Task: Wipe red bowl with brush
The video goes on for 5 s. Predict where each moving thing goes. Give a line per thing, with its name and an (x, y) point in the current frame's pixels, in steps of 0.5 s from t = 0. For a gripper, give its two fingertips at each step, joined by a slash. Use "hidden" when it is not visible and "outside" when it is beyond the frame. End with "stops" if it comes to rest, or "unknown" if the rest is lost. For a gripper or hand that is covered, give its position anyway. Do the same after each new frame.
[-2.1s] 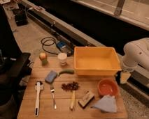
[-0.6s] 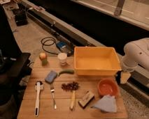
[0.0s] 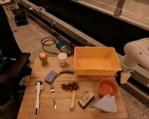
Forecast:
robot's right gripper: (122, 83)/(119, 66) (121, 81)/(117, 64) (109, 81)/(100, 64) (103, 82)/(94, 65) (107, 77)/(96, 62) (92, 75)/(79, 61) (82, 75)/(69, 62) (82, 74)/(68, 62) (70, 78)/(55, 68) (55, 83)/(39, 76) (52, 85)/(36, 78)

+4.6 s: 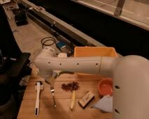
white dish brush: (38, 97) (38, 97) (38, 97) (38, 97) (38, 97) (38, 96) (38, 94) (42, 87) (56, 84) (70, 82) (72, 82)
robot's right gripper: (53, 85)/(37, 77) (52, 85)/(36, 78) (49, 87)/(33, 81) (42, 96)/(26, 90) (45, 99)/(29, 94) (42, 100)/(35, 97) (39, 95)/(38, 95) (42, 87)/(41, 87) (56, 84)/(56, 83) (71, 83)/(70, 82) (71, 83)/(70, 82)

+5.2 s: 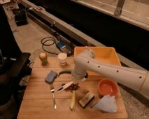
white dish brush: (74, 82) (89, 83) (100, 85) (99, 85) (98, 86) (98, 88) (103, 87) (99, 83) (99, 84) (101, 84) (100, 82)
robot's right gripper: (73, 82)/(73, 81) (88, 83)/(88, 82) (100, 85)/(99, 84) (99, 85)/(99, 84) (97, 87)/(96, 86) (97, 89)/(97, 88) (103, 87)/(103, 86) (99, 83)/(99, 83) (97, 86)/(97, 85) (101, 84)/(100, 83) (99, 82)/(98, 81)

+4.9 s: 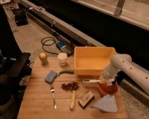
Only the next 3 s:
white dish brush: (100, 81) (98, 85) (104, 84) (101, 84) (100, 86) (101, 84) (103, 81)
red bowl: (108, 86) (108, 86) (113, 87) (115, 87) stops
robot's right gripper: (100, 82)/(100, 81) (97, 86)/(97, 85) (105, 85)/(104, 84) (102, 85)/(101, 84) (98, 87)/(98, 86) (106, 86)/(106, 85) (104, 82)/(104, 81)

